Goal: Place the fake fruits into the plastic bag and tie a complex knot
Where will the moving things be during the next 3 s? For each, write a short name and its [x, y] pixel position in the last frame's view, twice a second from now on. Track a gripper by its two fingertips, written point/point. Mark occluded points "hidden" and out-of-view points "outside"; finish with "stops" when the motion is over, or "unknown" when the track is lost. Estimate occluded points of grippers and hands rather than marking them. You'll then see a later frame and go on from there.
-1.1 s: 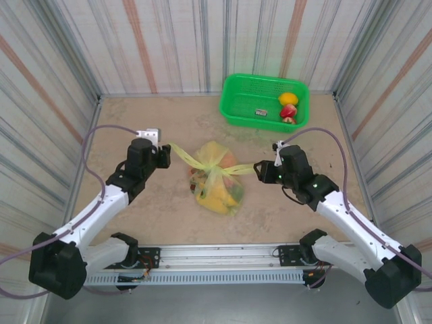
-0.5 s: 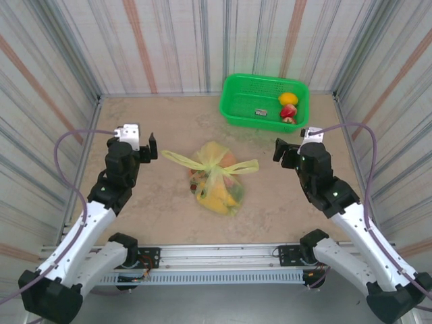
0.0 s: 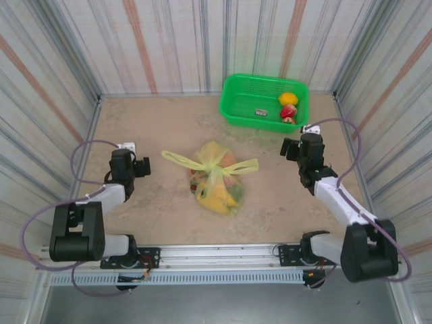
robot's left gripper: [122, 161]/[145, 159] [130, 154]/[152, 154] [132, 152]/[154, 152] stops
robot's right gripper: [286, 139]/[311, 143] [291, 149]/[312, 152] [288, 147]/[310, 150] stops

